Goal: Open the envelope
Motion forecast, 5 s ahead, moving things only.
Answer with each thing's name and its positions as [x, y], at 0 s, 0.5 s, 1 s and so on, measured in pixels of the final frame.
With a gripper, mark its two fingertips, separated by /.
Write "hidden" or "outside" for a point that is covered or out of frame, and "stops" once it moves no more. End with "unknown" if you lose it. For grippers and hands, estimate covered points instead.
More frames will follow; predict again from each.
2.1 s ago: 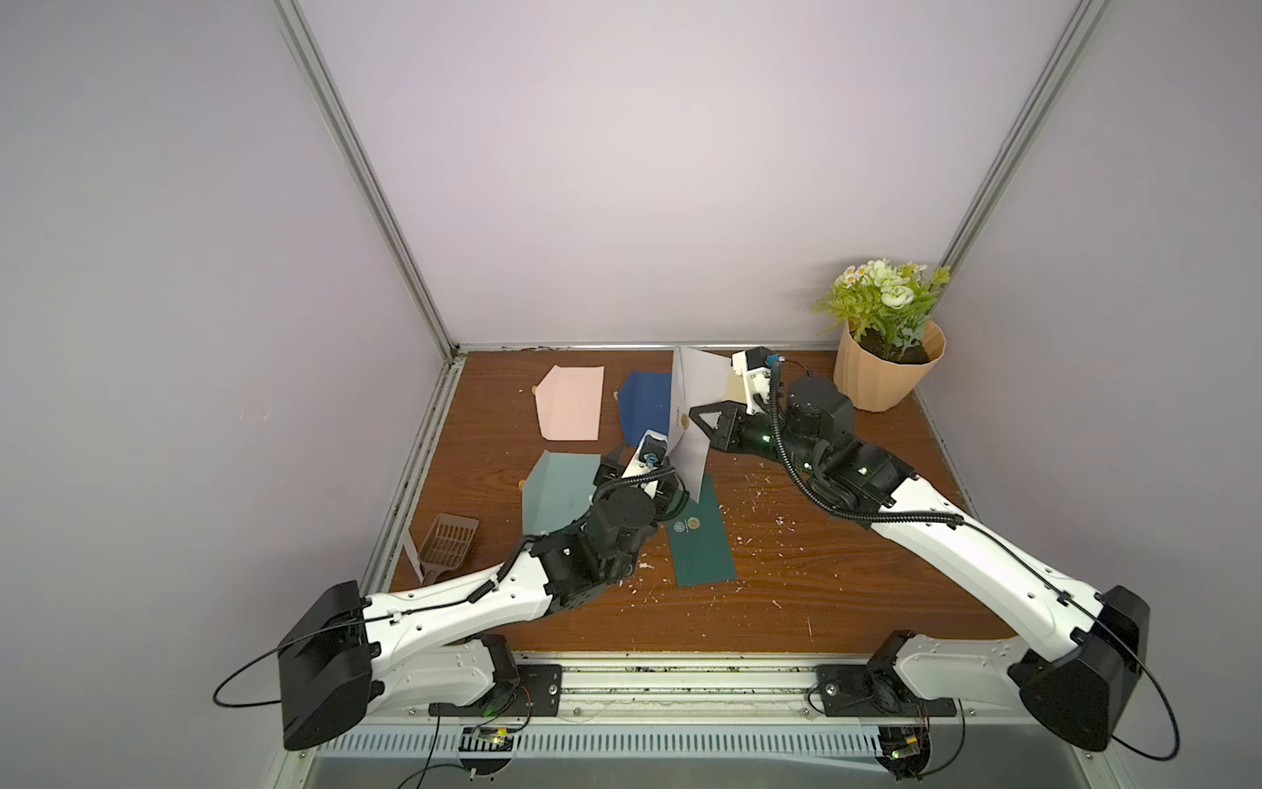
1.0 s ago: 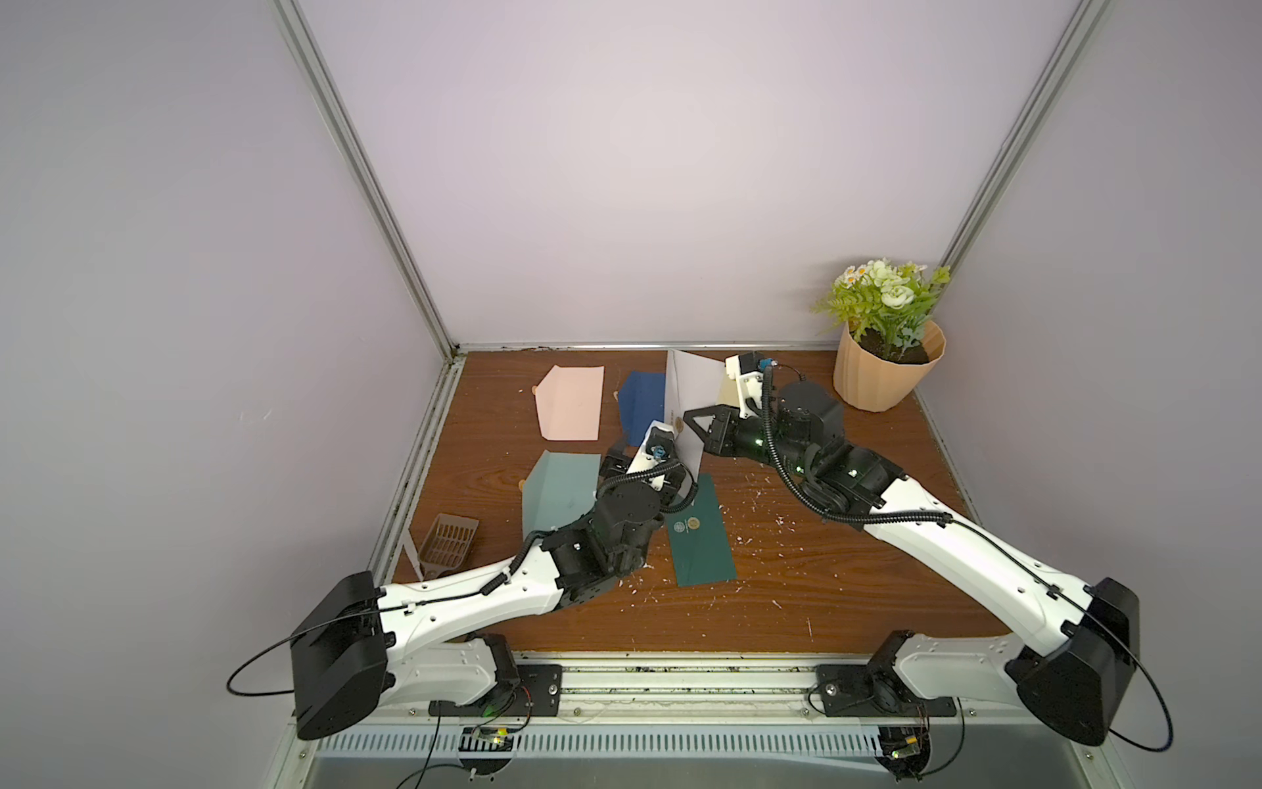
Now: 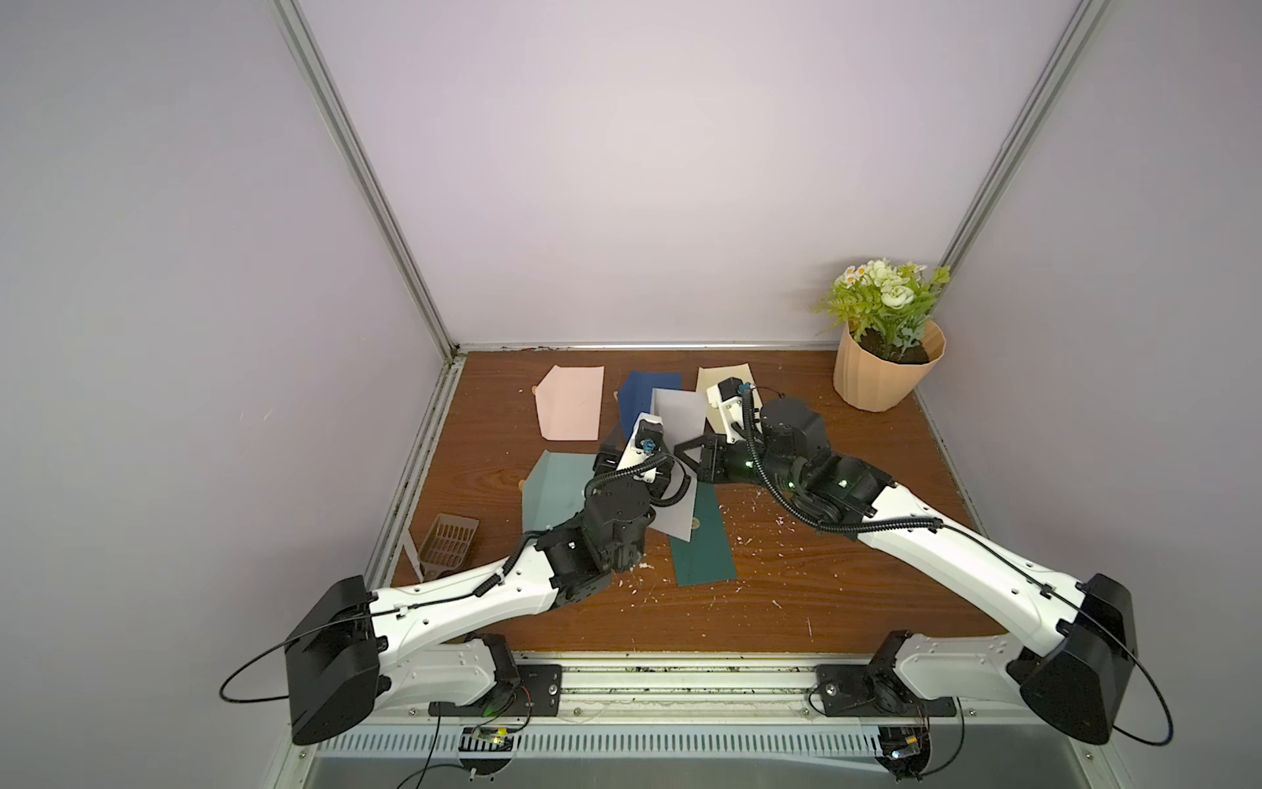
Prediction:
light grey envelope: [674, 462] [673, 462] [672, 460] [666, 462] [659, 466] [661, 467] [659, 466] [664, 454] [683, 424] [702, 403] [712, 395]
robot's left gripper: [620, 423]/[658, 433] [596, 421]/[638, 427] [587, 428]/[629, 433] [582, 428]/[626, 433] [566, 427]/[610, 429] [592, 431]/[632, 441] [562, 433]/[605, 440] [564, 448]/[606, 452] [585, 475]/[620, 478] [634, 490]/[663, 492] [660, 511]/[684, 513]
robot's right gripper: [675, 448]/[675, 448] [675, 450]/[675, 450] [673, 450]/[673, 450] [668, 457]/[668, 457] [665, 454]/[665, 454] [662, 457]/[662, 457] [673, 454]/[673, 454] [678, 445]/[678, 445] [698, 422]/[698, 422] [714, 395]/[714, 395] [733, 383]/[733, 383]

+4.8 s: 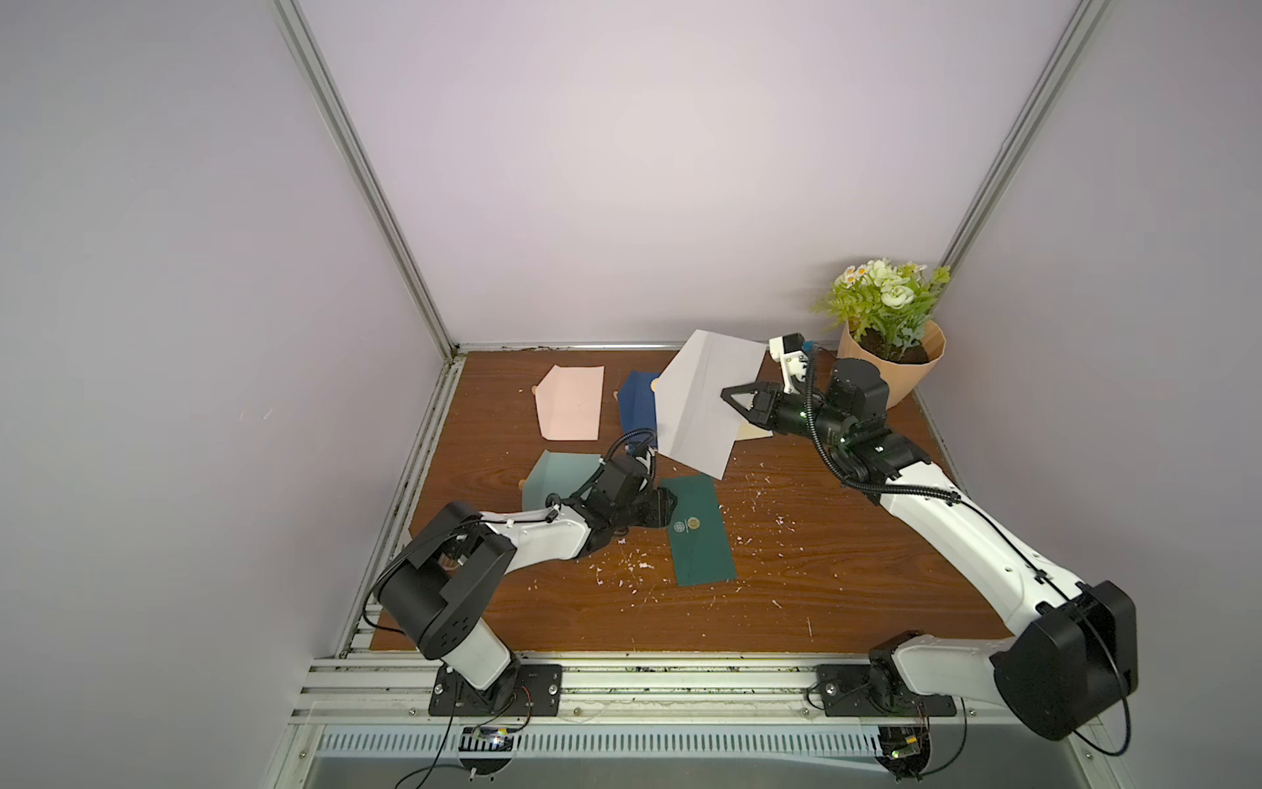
light grey envelope: [706, 400] [720, 388] [727, 381] [726, 383] [681, 446] [658, 488] [648, 504] stops
dark green envelope: [696, 531] [710, 532] [724, 536] [738, 542] stops
robot's left gripper: [653, 500]/[678, 502] [675, 510]/[699, 512] [710, 534]/[733, 536] [675, 487]/[704, 493] [599, 464]/[634, 467] [589, 469]/[629, 471] [586, 476]/[625, 477] [582, 477]/[622, 479] [579, 479]/[619, 480] [583, 479]/[624, 481] [636, 496]/[671, 502]
robot's right gripper: [723, 391]/[723, 391] [738, 378]/[738, 378] [744, 374]/[744, 374] [744, 375]/[744, 375] [694, 440]/[694, 440] [669, 479]/[669, 479] [661, 491]/[661, 491] [654, 487]/[656, 489] [657, 490]/[667, 498] [667, 475]/[685, 483] [720, 481]/[737, 489]

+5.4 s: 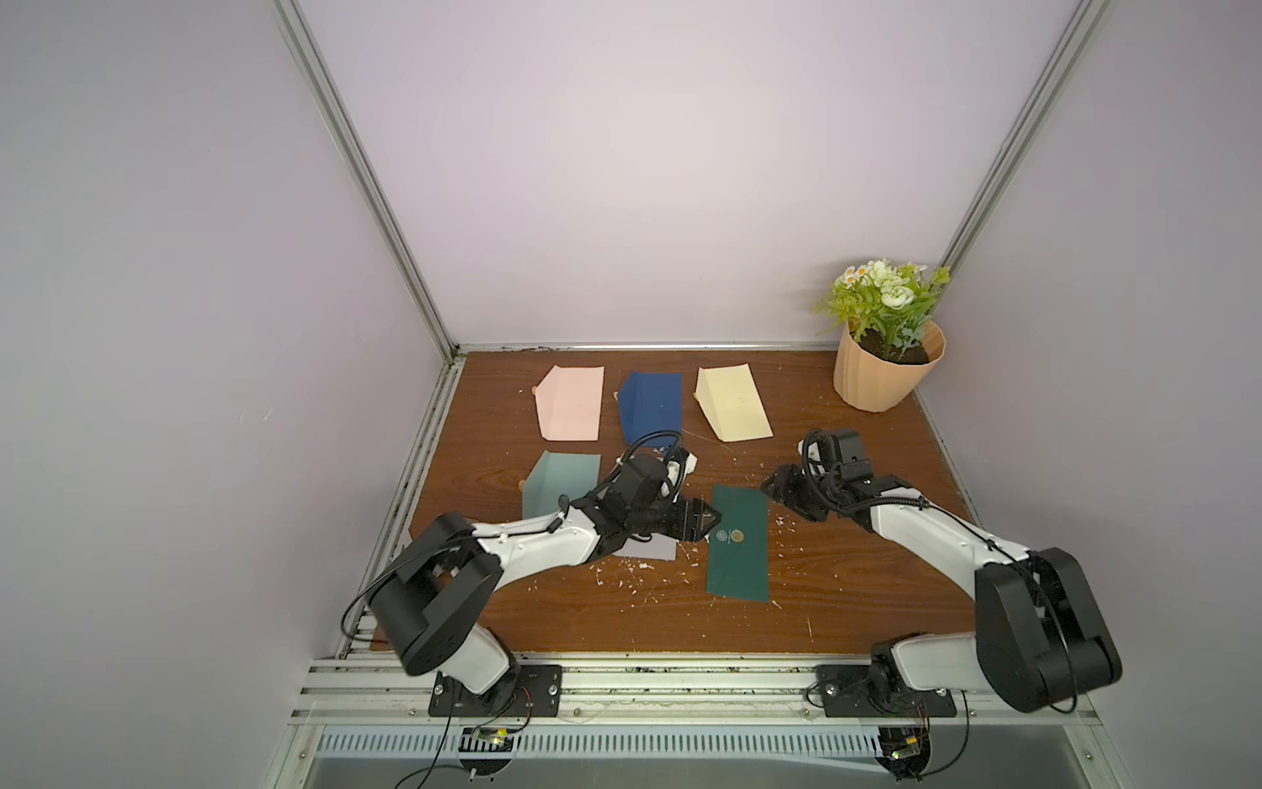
dark green envelope: [738, 542] [738, 542] [740, 539] [744, 534] [745, 531] [741, 532] [730, 537] [730, 532] [738, 521] [743, 513] [742, 508]
robot's left gripper: [696, 512]/[721, 519] [713, 538]/[737, 543] [717, 541]/[741, 546] [719, 540]/[743, 545] [720, 539]/[743, 544] [718, 537]/[742, 542] [709, 531]/[733, 536] [710, 499]/[735, 507] [678, 490]/[699, 492] [691, 477]/[707, 481] [707, 481]/[720, 485]
robot's right gripper: [758, 484]/[776, 495] [766, 483]/[781, 493] [756, 474]/[766, 482] [751, 484]/[757, 490] [751, 493]/[752, 496] [750, 503]/[753, 508] [752, 508]/[752, 508] [756, 500]/[756, 500] [762, 488]/[762, 488] [765, 479]/[765, 479] [765, 477]/[765, 477]

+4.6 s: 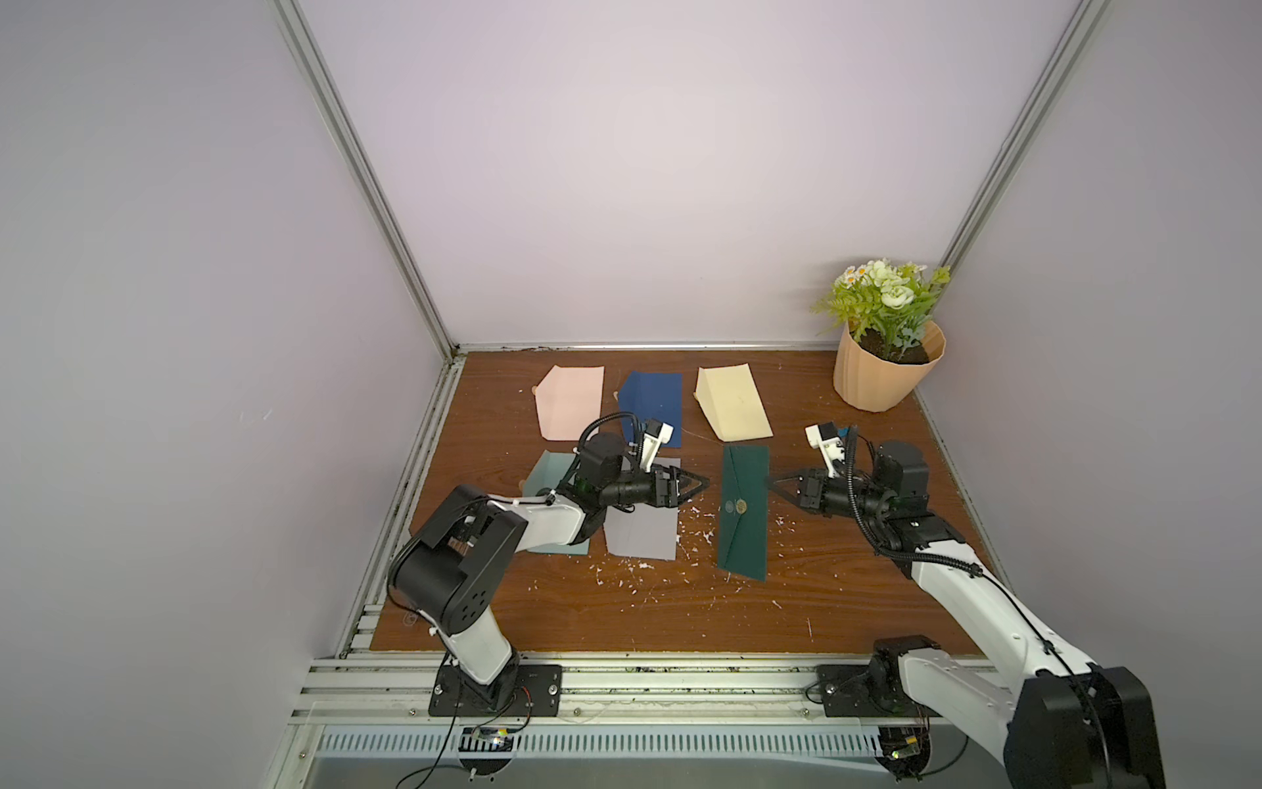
dark green envelope: [743, 511] [741, 507] [729, 523] [721, 532] [721, 532] [720, 531] [722, 534] [727, 543] [730, 548] [734, 552] [743, 548]
robot's left gripper: [693, 481]/[709, 484] [709, 477]/[722, 482] [719, 483]/[731, 487] [713, 505]/[725, 505] [677, 543]/[700, 543] [677, 560]/[703, 557] [692, 568]/[719, 563] [703, 572]/[728, 564] [715, 566]/[738, 557] [716, 552]/[739, 543] [708, 563]/[734, 554]
robot's right gripper: [765, 479]/[765, 479] [765, 475]/[765, 475] [764, 478]/[764, 478] [759, 489]/[765, 494] [743, 490]/[748, 495] [725, 504]/[731, 508] [724, 503]/[729, 507] [727, 512]/[732, 516] [730, 523]/[734, 526] [731, 523]/[735, 528] [750, 519]/[758, 523]

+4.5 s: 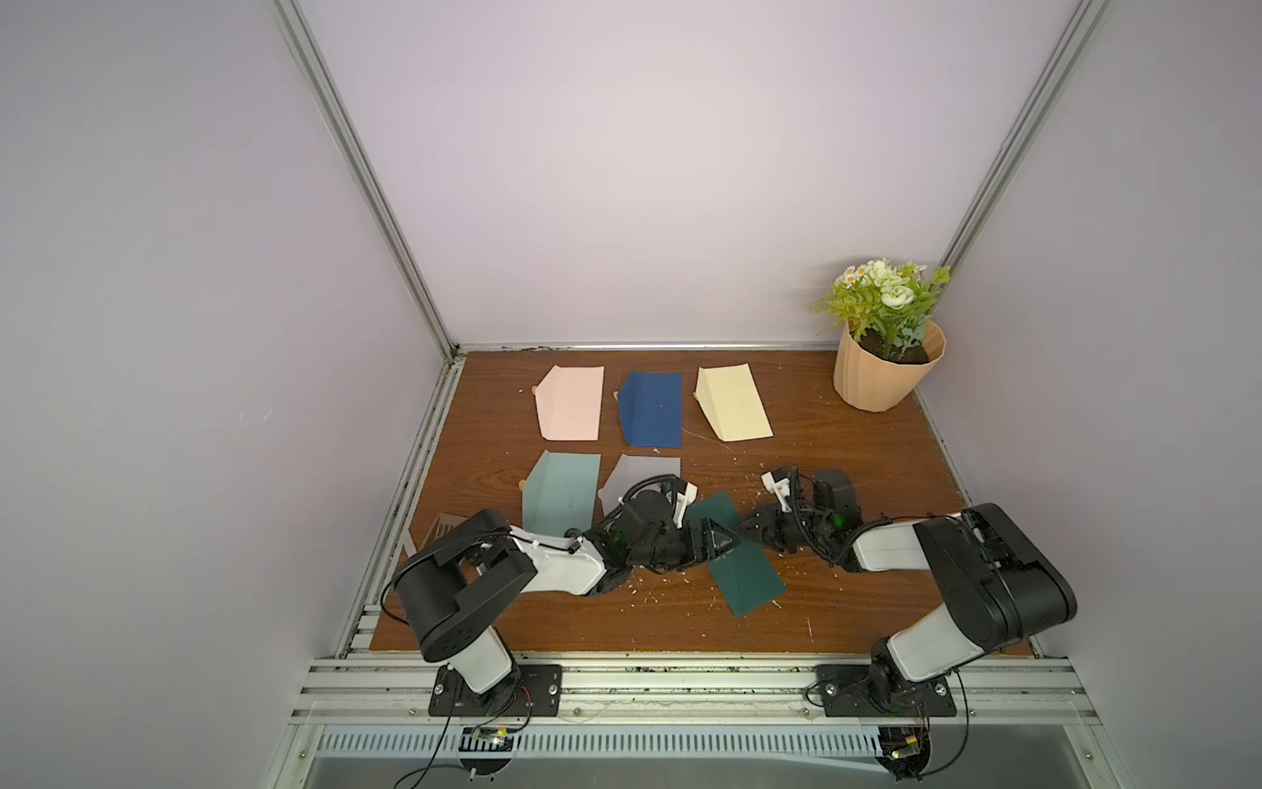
dark green envelope: [734, 552] [743, 548] [752, 543] [757, 541] [757, 542] [756, 541] [752, 542] [755, 545] [757, 546] [762, 529] [724, 474]
robot's left gripper: [716, 552]/[739, 543] [708, 563]/[734, 554] [722, 539]/[750, 531] [720, 510]/[749, 504] [697, 540]/[726, 534] [706, 550]/[735, 544] [708, 568]/[736, 561] [729, 569]/[752, 559] [749, 558]/[760, 551] [758, 546]/[758, 545] [731, 493]/[731, 493]
robot's right gripper: [731, 523]/[735, 528] [750, 519]/[758, 523] [757, 558]/[765, 562] [754, 559]/[763, 563] [762, 530]/[770, 535] [764, 531]/[772, 536] [763, 535]/[770, 540] [759, 540]/[766, 544] [759, 541]/[765, 545] [761, 530]/[769, 535] [771, 459]/[777, 462]

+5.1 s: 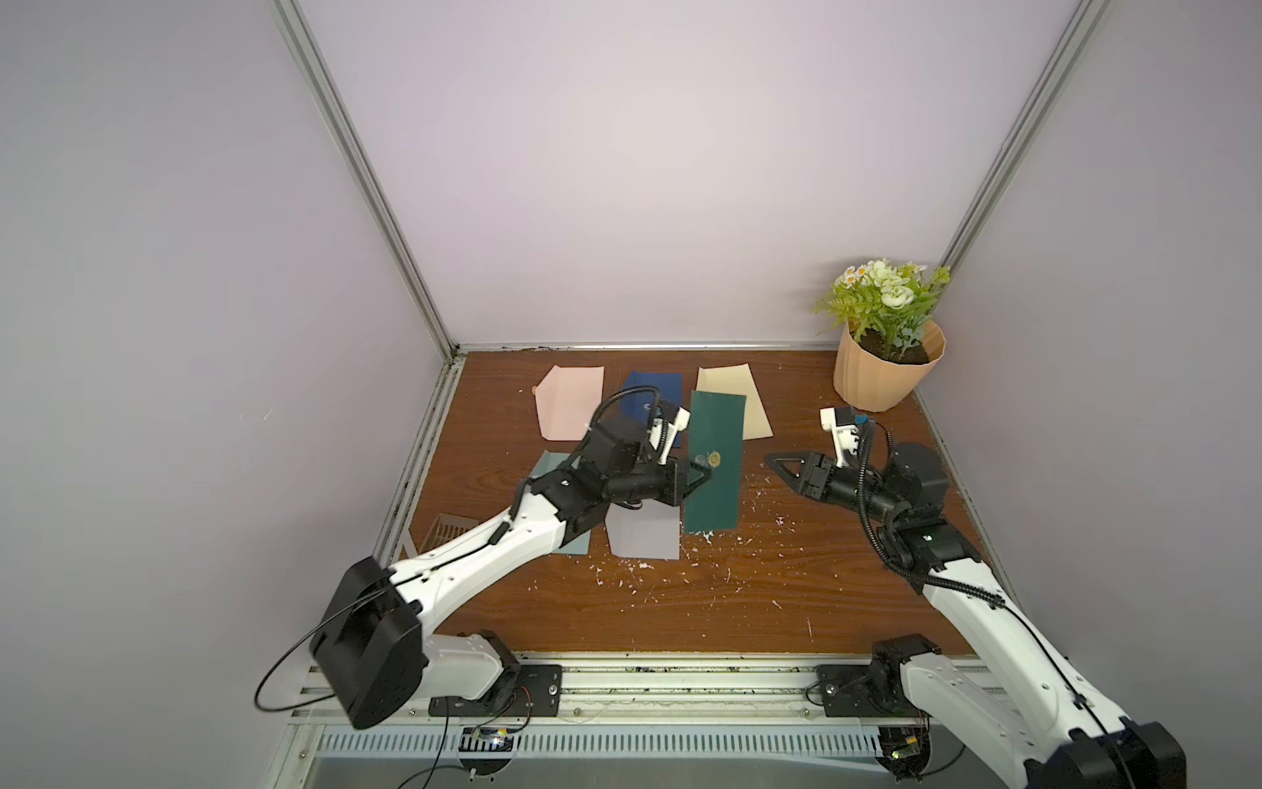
robot's left gripper: [712, 476]/[712, 476] [694, 490]/[695, 490] [702, 483]/[702, 483] [660, 463]/[679, 469] [628, 438]/[664, 453] [627, 436]/[671, 454] [655, 454]/[699, 479] [640, 451]/[688, 472] [633, 447]/[680, 463] [620, 439]/[669, 452] [608, 439]/[658, 450]
robot's right gripper: [767, 456]/[773, 459] [747, 440]/[748, 440] [717, 450]/[717, 450] [719, 449]/[719, 449] [714, 425]/[714, 425] [704, 428]/[704, 428] [697, 426]/[697, 426] stops

